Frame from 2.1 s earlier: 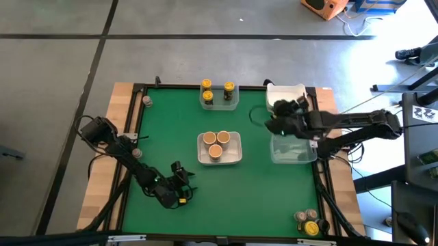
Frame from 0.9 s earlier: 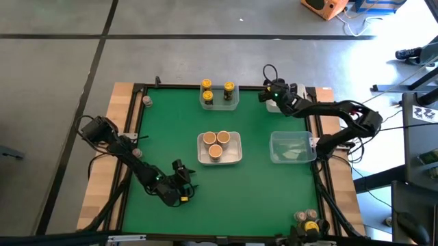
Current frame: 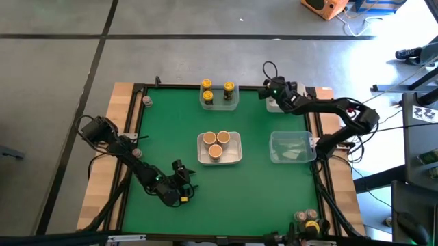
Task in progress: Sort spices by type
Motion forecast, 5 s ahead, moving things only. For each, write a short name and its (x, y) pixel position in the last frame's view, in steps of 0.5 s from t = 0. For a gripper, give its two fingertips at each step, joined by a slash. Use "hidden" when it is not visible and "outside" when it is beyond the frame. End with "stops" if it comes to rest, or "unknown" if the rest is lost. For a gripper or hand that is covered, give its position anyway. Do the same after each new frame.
robot's left gripper: (196, 173)/(199, 186) (196, 173)/(199, 186) (197, 174)/(199, 187) (180, 164)/(183, 177) (151, 150)/(154, 162) (142, 146)/(143, 159) (138, 145)/(137, 157) (135, 146)/(132, 158) (139, 148)/(137, 158) (140, 150)/(139, 157) (139, 144)/(136, 155)
robot's right gripper: (267, 84)/(279, 82) (261, 76)/(273, 70) (241, 111)/(248, 100) (241, 141)/(246, 128) stops

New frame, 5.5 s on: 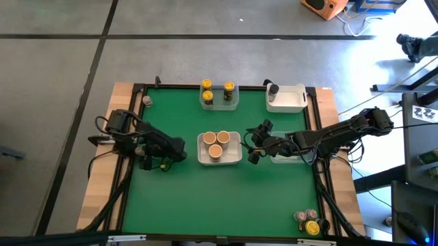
pink-capped spice jar: (140, 152) (141, 151) (142, 152) (155, 169) (169, 189) (176, 195) (179, 195) (181, 195) stops
robot's left gripper: (139, 144)/(136, 154) (140, 146)/(138, 155) (140, 147)/(139, 155) (153, 164)/(153, 172) (169, 185)/(169, 194) (176, 191)/(175, 200) (179, 190)/(179, 200) (181, 187)/(180, 201) (174, 179)/(174, 192) (167, 179)/(170, 190) (175, 188)/(176, 198)
robot's right gripper: (241, 143)/(246, 131) (241, 143)/(246, 131) (241, 143)/(246, 131) (240, 143)/(246, 131) (240, 143)/(246, 131) (241, 143)/(246, 131) (241, 143)/(246, 131) (241, 143)/(246, 131) (236, 150)/(240, 137) (216, 172)/(215, 158) (195, 193)/(193, 178)

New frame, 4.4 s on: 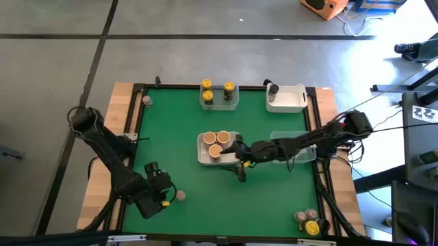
pink-capped spice jar: (181, 195) (183, 195) (189, 193) (195, 191) (196, 191) (196, 191) (202, 190) (223, 171) (257, 147) (273, 140) (279, 139)
robot's left gripper: (167, 179)/(170, 190) (174, 188)/(176, 198) (183, 185)/(184, 195) (189, 183)/(191, 193) stops
robot's right gripper: (220, 168)/(220, 155) (199, 191)/(197, 176) (191, 196)/(189, 182) (194, 200)/(192, 186) (194, 198)/(193, 185) (194, 196)/(193, 187) (200, 196)/(198, 187) (217, 178)/(218, 168) (255, 146)/(260, 138) (274, 137)/(280, 132) (276, 140)/(282, 136)

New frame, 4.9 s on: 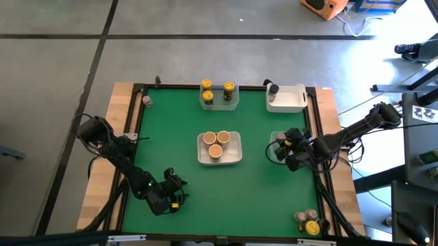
pink-capped spice jar: (281, 139) (274, 142) (279, 140) (287, 138) (289, 137) hidden hidden (289, 137) stops
robot's left gripper: (188, 185)/(190, 195) (188, 184)/(190, 195) (188, 184)/(190, 195) (188, 184)/(190, 195) (188, 184)/(190, 195) (188, 184)/(190, 194) (188, 184)/(190, 194) (190, 180)/(193, 191) (201, 177)/(203, 187) (206, 176)/(206, 187) (206, 176)/(206, 188)
robot's right gripper: (277, 139)/(283, 135) (270, 142)/(276, 138) (276, 140)/(282, 135) (283, 137)/(290, 134) (285, 137)/(293, 134) (282, 141)/(293, 135) (275, 149)/(283, 139) (260, 173)/(265, 160) (267, 197)/(274, 184) (288, 210)/(299, 200) (295, 222)/(306, 212)

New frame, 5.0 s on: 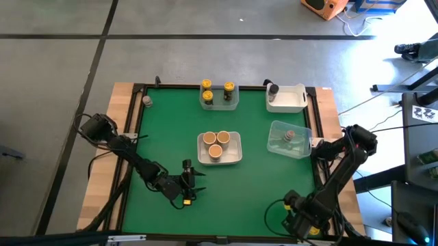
robot's right gripper: (295, 222)/(306, 212) (296, 219)/(307, 210) (298, 218)/(307, 210) (299, 216)/(305, 211) (290, 203)/(296, 197) (279, 174)/(285, 167) (273, 154)/(278, 147) (283, 141)/(289, 135) (279, 139)/(284, 133) (276, 139)/(282, 133) (275, 139)/(283, 131)

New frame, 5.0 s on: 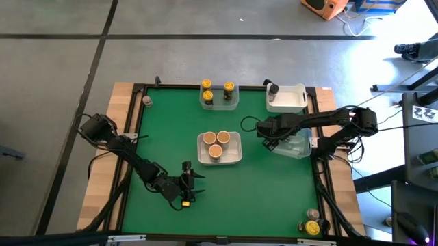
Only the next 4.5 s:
robot's right gripper: (275, 139)/(283, 131) (274, 140)/(286, 126) (274, 169)/(286, 155) (285, 206)/(298, 193) (298, 228)/(311, 215) (303, 231)/(312, 213) (309, 234)/(317, 215) (309, 235)/(314, 219) (307, 232)/(311, 220) (281, 215)/(286, 205)

